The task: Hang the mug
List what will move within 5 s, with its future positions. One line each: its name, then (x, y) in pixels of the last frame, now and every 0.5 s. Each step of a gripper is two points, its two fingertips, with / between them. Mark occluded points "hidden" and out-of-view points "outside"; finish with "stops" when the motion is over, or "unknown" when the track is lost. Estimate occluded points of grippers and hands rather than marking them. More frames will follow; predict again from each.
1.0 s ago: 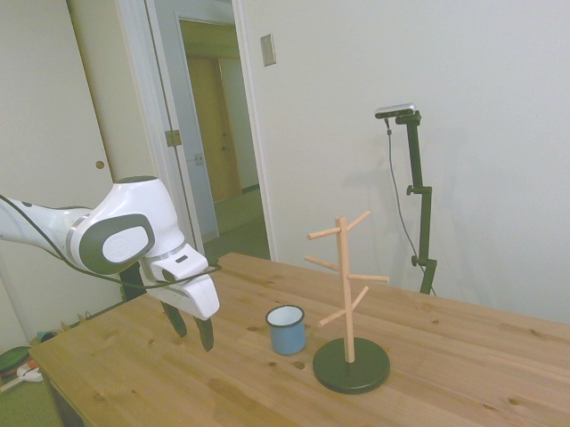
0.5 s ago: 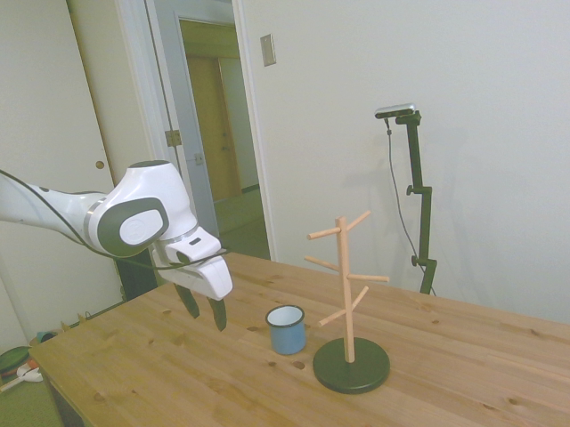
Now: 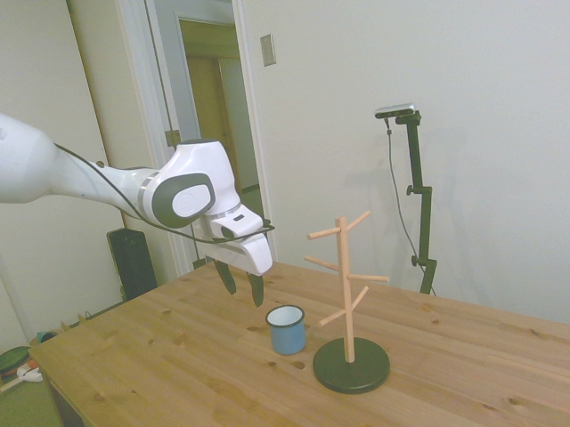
blue mug: (286, 330) (286, 330) (286, 330) (286, 330) (286, 330) (286, 330) (285, 330) (281, 329) (279, 328) (274, 321) (266, 302)
gripper: (258, 303)/(234, 291) (276, 304)/(253, 292) (282, 312)/(259, 301) (285, 317)/(262, 306) (281, 321)/(259, 310) (280, 323)/(258, 314) (276, 328)/(259, 321) (272, 327)/(264, 324) (270, 324)/(269, 324) (267, 318)/(267, 318) (242, 283)/(242, 283)

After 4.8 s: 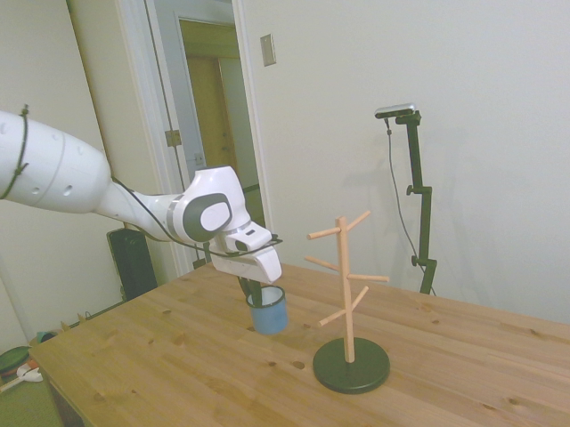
blue mug: (267, 310) (265, 290) (262, 270) (270, 266) (280, 265) (286, 267) (294, 270) (303, 278) (313, 288) (321, 296) (321, 296)
gripper: (255, 301)/(255, 301) (241, 276)/(241, 276) (250, 264)/(250, 264) (261, 261)/(261, 261) (271, 262)/(271, 262) (275, 263)/(275, 263) (284, 265)/(284, 265) (293, 274)/(293, 274) (294, 279)/(294, 279) (294, 282)/(286, 276) (255, 288)/(237, 280)

